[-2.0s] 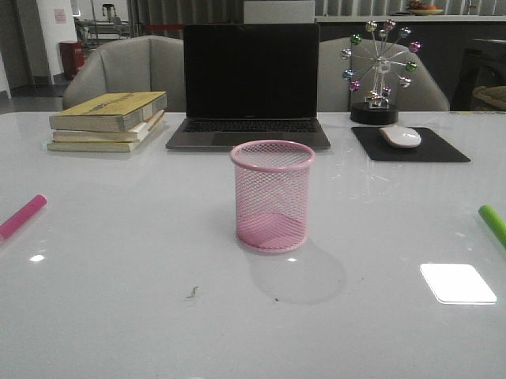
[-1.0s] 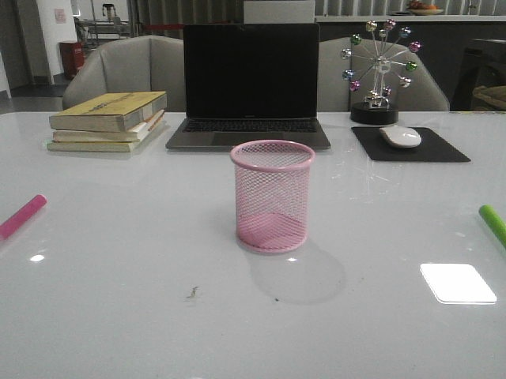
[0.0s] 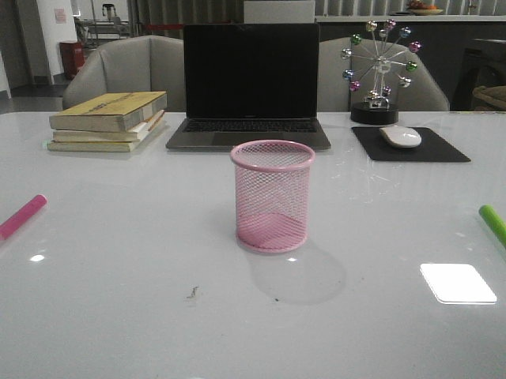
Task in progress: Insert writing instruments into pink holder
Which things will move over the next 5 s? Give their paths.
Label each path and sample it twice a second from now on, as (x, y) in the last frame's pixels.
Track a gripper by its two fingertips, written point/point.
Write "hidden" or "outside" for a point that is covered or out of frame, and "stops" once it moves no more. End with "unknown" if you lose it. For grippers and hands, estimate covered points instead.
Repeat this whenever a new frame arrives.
green highlighter pen: (496, 226) (496, 226) (496, 226) (496, 226) (496, 226) (496, 226) (442, 143) (388, 59) (305, 67) (269, 137) (270, 172)
robot's right gripper: outside outside outside outside outside (485, 229)/outside (495, 220)/outside (394, 17)/(419, 21) outside (256, 102)/(278, 101) (274, 34)/(315, 34)

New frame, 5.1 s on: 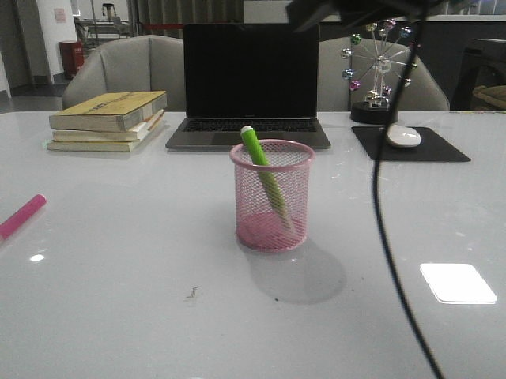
pink highlighter pen: (20, 219) (20, 219) (20, 219) (20, 219) (20, 219) (20, 219) (18, 219) (10, 217) (25, 175) (137, 52) (274, 62)
robot's left gripper: outside outside outside outside outside (6, 195)/(44, 195) (11, 214)/(48, 214) (21, 215)/(38, 215) (31, 169)/(47, 170) outside (300, 0)/outside
robot's right gripper: (303, 22)/(346, 23) outside outside stops

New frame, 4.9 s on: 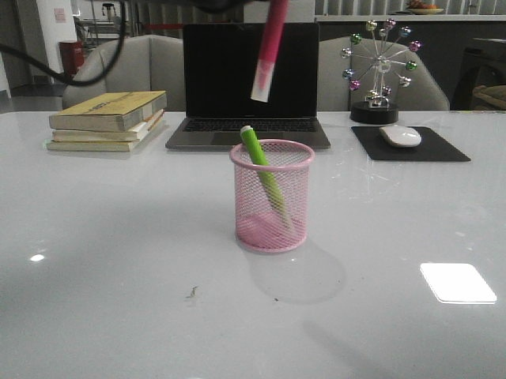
pink highlighter pen: (270, 46) (290, 130) (287, 153) (284, 175) (284, 180) stops
robot's left gripper: outside (304, 94)/(322, 97) (295, 104)/(332, 109) (247, 11)/(291, 13) outside outside stops

